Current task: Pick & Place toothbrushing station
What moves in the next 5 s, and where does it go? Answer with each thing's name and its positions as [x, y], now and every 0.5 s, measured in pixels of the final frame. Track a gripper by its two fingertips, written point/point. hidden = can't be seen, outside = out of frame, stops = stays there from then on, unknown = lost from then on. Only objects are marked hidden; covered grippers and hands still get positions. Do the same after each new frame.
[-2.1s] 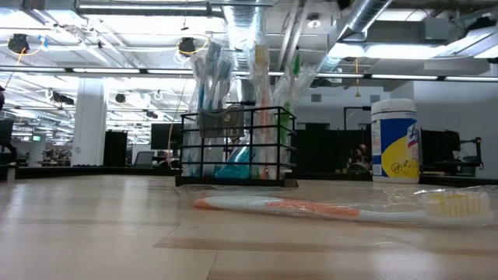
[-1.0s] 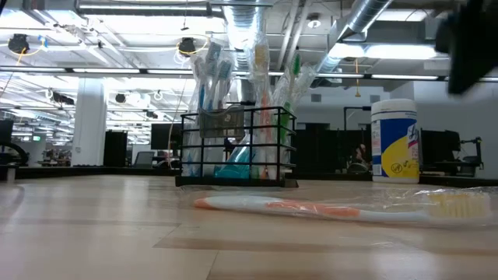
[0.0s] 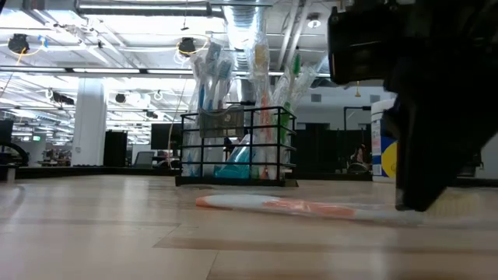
robot's right gripper: [421, 195]/[411, 203] [360, 136]/[360, 136] outside outside outside outside outside outside outside outside outside

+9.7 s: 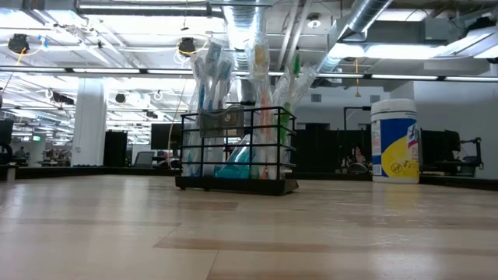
wrapped orange and white toothbrush: hidden hidden [291, 30] [282, 60] [269, 87] [273, 97] [264, 105] [264, 110] stops
robot's right gripper: outside outside outside [299, 25]/[299, 25] [278, 43]/[278, 43] [277, 53]/[277, 53] [254, 79]/[254, 79] [251, 52]/[259, 58] [258, 1]/[275, 18] outside outside

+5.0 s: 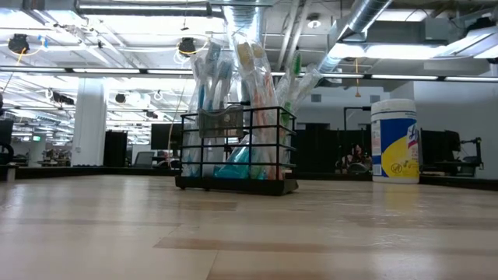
robot's left gripper: outside outside outside outside outside outside [130, 26]/[125, 16] [139, 64]/[137, 57] [139, 69]/[137, 62] [141, 78]/[140, 72] [144, 98]/[144, 91]
robot's right gripper: outside outside outside outside outside outside [423, 17]/[419, 29] [405, 39]/[403, 50] [399, 78]/[396, 91] [445, 55]/[425, 72] [491, 45]/[461, 70]

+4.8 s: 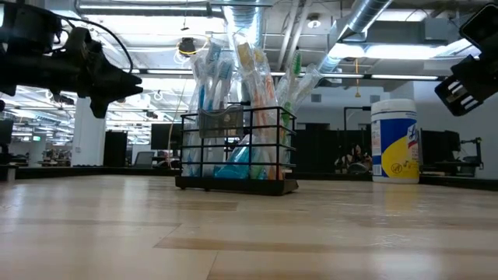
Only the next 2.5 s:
robot's left gripper: [143, 91]/[143, 84] [145, 105]/[145, 98] stops
robot's right gripper: [482, 48]/[453, 71] [492, 45]/[462, 70] stops

